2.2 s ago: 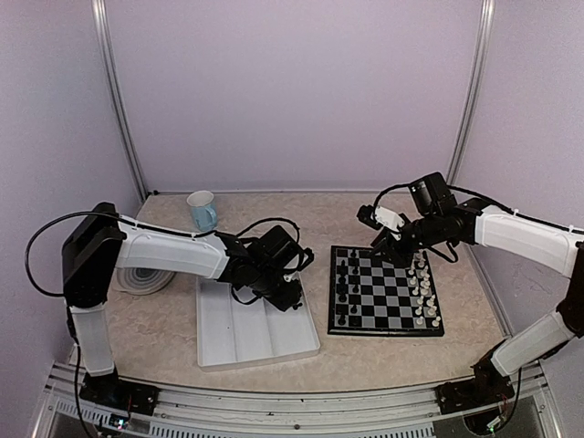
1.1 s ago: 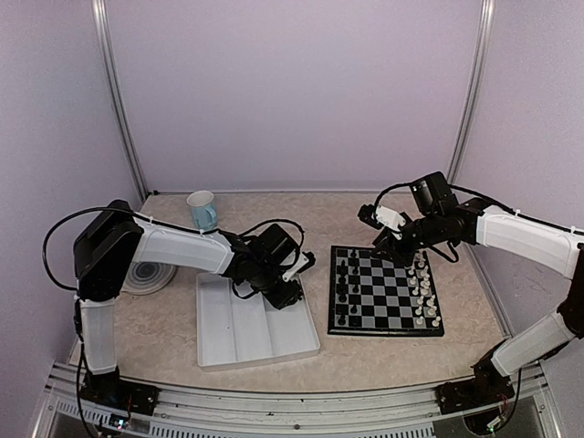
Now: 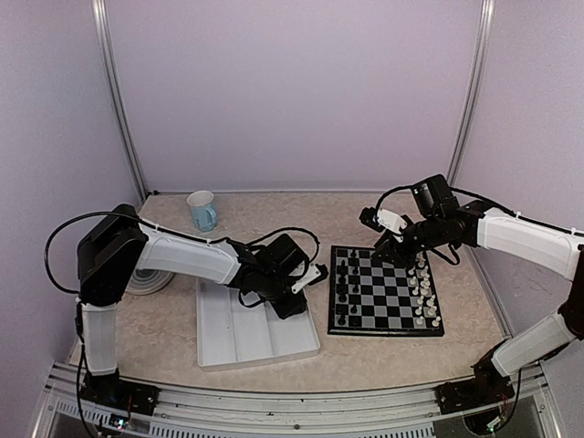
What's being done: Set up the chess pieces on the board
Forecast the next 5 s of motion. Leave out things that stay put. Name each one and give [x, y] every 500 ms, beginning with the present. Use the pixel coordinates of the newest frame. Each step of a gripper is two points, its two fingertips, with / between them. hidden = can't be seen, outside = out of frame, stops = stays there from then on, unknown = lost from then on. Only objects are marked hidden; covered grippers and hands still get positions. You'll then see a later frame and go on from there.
black chess pawn: hidden hidden hidden [297, 282] [301, 275] [309, 273] [317, 270] [323, 265] [350, 255] hidden hidden
robot's left gripper: [296, 303]/[303, 312] [293, 305]/[299, 312] [293, 307]/[297, 311] [286, 304]/[289, 307] [299, 275]/[302, 278] [306, 272]/[309, 276] [311, 272]/[315, 276] [306, 268]/[319, 281] [239, 234]/[271, 244] [219, 231]/[254, 233] [220, 232]/[254, 234]
robot's right gripper: [373, 257]/[377, 247] [373, 257]/[377, 247] [373, 257]/[377, 247] [363, 243]/[366, 234] [331, 257]/[331, 254] [319, 270]/[317, 270] [317, 271]/[316, 272] [316, 271]/[316, 271] [348, 252]/[349, 251] [357, 279]/[357, 277] [358, 297]/[358, 295]

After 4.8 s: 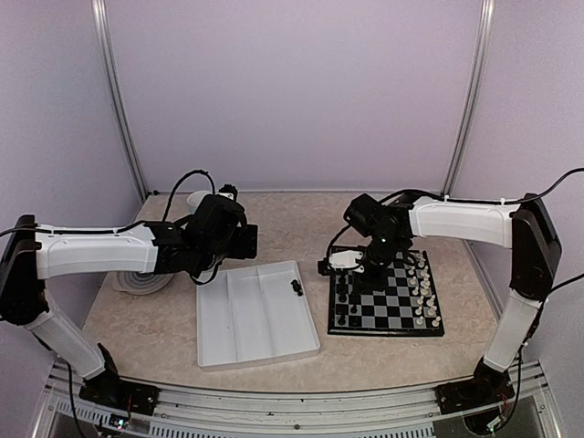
robot's left gripper: [220, 232]/[254, 234] [220, 232]/[254, 234] [220, 232]/[255, 234] [221, 232]/[255, 235] [228, 235]/[261, 240] [273, 263]/[296, 271] [278, 291]/[299, 295] [275, 289]/[294, 292] [279, 289]/[298, 290] [280, 286]/[297, 287] [277, 286]/[288, 287]
robot's right gripper: [356, 292]/[356, 290] [358, 300]/[358, 298] [359, 300]/[358, 298] [356, 302]/[356, 296] [358, 302]/[358, 293] [375, 289]/[376, 277] stops

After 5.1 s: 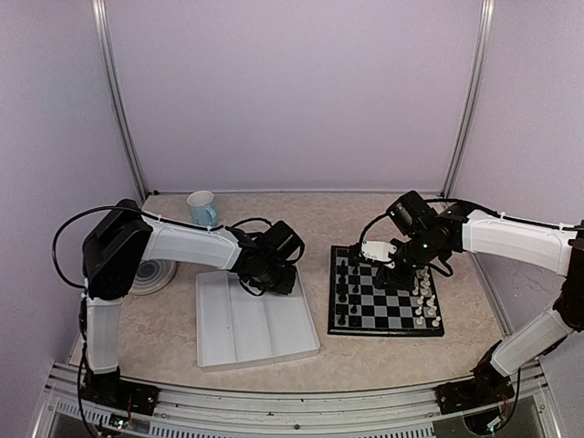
black chess piece: hidden hidden hidden [322, 256] [325, 255] [328, 254] [333, 240] [353, 223] [352, 235] [346, 246] [342, 253]
black chess piece: hidden hidden hidden [315, 262] [319, 262] [321, 261] [324, 260] [304, 254] [299, 254] [297, 253] [291, 254]
robot's left gripper: [279, 286]/[289, 287] [282, 285]/[285, 286] [298, 272]/[300, 273] [314, 267]/[317, 269] [319, 264]/[322, 266] [320, 264]/[323, 266] [321, 265]/[324, 267] [299, 262]/[301, 263] [296, 260]/[299, 261] [293, 259]/[295, 260] [287, 261]/[290, 262]
robot's right gripper: [377, 287]/[379, 275] [375, 284]/[378, 273] [348, 230]/[352, 220] [337, 249]/[336, 246] [335, 253]/[332, 254] [337, 244]/[336, 245] [338, 237]/[338, 236] [356, 217]/[356, 216] [352, 233]/[353, 232] [345, 248]/[346, 247] [341, 256]/[342, 255]

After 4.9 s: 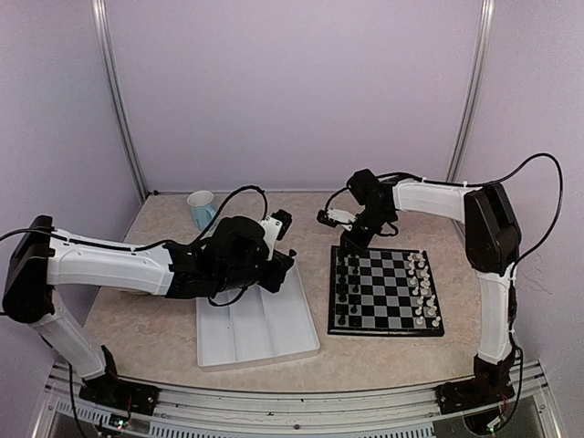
black chess piece: [291, 254] [289, 253] [290, 253] [297, 258] [314, 273] hidden hidden hidden hidden [330, 249] [333, 251]
robot's left gripper: [288, 260]/[291, 262] [287, 259]/[289, 260] [288, 259]/[290, 260] [287, 260]/[290, 261] [309, 275]/[311, 275] [320, 297]/[321, 297] [320, 298]/[321, 298] [323, 295]/[324, 294] [309, 279]/[318, 281] [319, 245]/[329, 247] [327, 252]/[334, 252]
robot's right gripper: [341, 254]/[342, 253] [341, 256]/[341, 255] [341, 258]/[342, 255] [342, 244]/[345, 237] [338, 261]/[335, 243] [331, 292]/[324, 273] [331, 296]/[324, 281] [327, 297]/[324, 291] [334, 276]/[333, 272] [333, 268]/[333, 264] [332, 267]/[332, 263]

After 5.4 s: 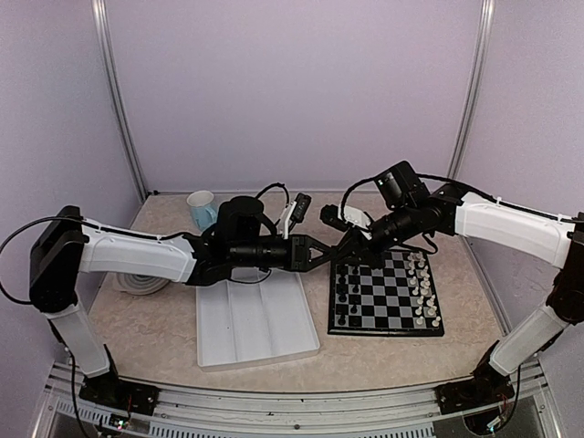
black chess piece: [335, 253] [329, 243] [337, 247] [341, 242] [344, 236] [346, 239] [345, 249] stops
robot's left gripper: [331, 254]/[336, 254] [324, 244]/[329, 243] [332, 249]/[336, 248] [336, 249]/[339, 248] [345, 224]/[348, 224] [340, 233]/[344, 234] [340, 247]/[344, 248] [338, 248]/[342, 249] [337, 250]/[342, 252] [341, 250]/[346, 251] [339, 249]/[349, 251]
robot's right gripper: [334, 260]/[334, 257] [334, 259]/[334, 255] [334, 259]/[334, 256] [335, 261]/[336, 256] [379, 243]/[385, 227] [401, 269]/[410, 254] [401, 266]/[411, 251] [399, 268]/[409, 254] stops

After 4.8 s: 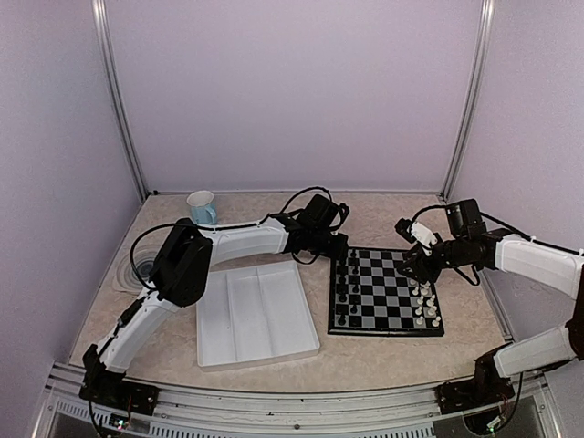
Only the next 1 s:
robot's left gripper: [341, 249]/[347, 251] [336, 236]/[351, 240] [269, 162]/[307, 166]
robot's right gripper: [399, 270]/[408, 256] [400, 262]/[411, 246] [428, 183]/[457, 171]

